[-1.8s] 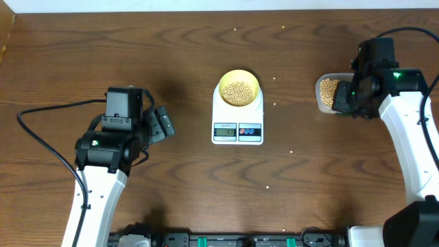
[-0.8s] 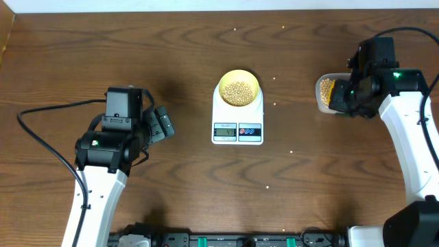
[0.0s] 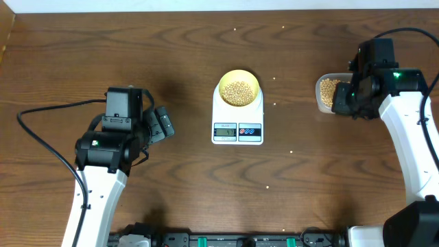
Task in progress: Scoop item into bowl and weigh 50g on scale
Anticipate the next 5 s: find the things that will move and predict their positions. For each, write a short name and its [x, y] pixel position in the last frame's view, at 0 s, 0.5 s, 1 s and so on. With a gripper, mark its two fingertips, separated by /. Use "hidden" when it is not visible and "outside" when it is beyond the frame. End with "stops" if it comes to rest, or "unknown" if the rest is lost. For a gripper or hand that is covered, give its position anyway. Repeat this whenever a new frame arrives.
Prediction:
yellow scoop: hidden hidden hidden hidden hidden hidden [337, 93] [341, 93] [346, 91] [349, 90] [350, 90]
robot's right gripper: [342, 106]/[342, 106] [349, 100]/[349, 100] [349, 100]/[349, 100] [346, 99]/[346, 99] [336, 101]/[336, 101] [333, 101]/[333, 101] [337, 101]/[337, 101] [346, 100]/[346, 100] [350, 98]/[350, 98] [351, 98]/[351, 98] [354, 98]/[354, 98]

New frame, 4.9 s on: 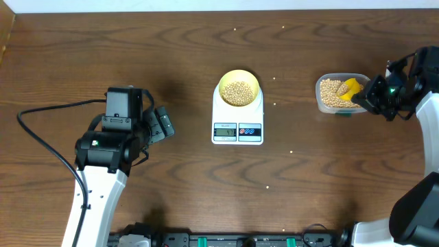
yellow scoop: [350, 90] [349, 90] [354, 84] [344, 77] [323, 55] [287, 43] [260, 50] [247, 58] [245, 65] [245, 69] [245, 72]
robot's right gripper: [354, 98]/[354, 98] [353, 97]/[353, 97] [358, 93]/[358, 93] [352, 87]/[352, 87] [332, 67]/[332, 67] [297, 55]/[297, 55] [271, 64]/[271, 64] [258, 72]/[258, 72] [253, 82]/[253, 82] [257, 88]/[257, 88] [257, 86]/[257, 86]

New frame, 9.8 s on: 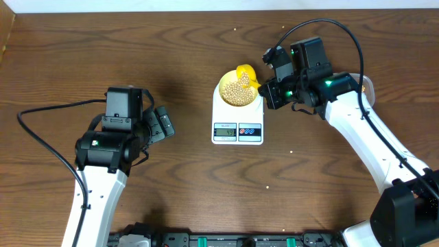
robot's right gripper: [261, 90]/[261, 90] [261, 88]/[261, 88] [261, 88]/[261, 88] [266, 85]/[266, 85] [263, 87]/[263, 87] [263, 86]/[263, 86] [267, 83]/[267, 83] [265, 84]/[265, 84] [266, 84]/[266, 84] [270, 87]/[270, 87] [273, 86]/[273, 86]

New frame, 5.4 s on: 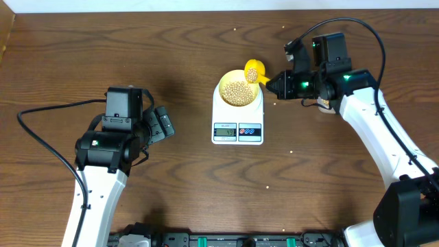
yellow scoop: [256, 73] [252, 74] [249, 73] stops
robot's right gripper: [268, 85]/[268, 85] [263, 88]/[263, 88] [261, 86]/[261, 86] [261, 87]/[261, 87] [260, 90]/[260, 90] [261, 89]/[261, 89] [261, 89]/[261, 89] [261, 89]/[261, 89] [262, 89]/[262, 89] [262, 89]/[262, 89] [258, 91]/[258, 91]

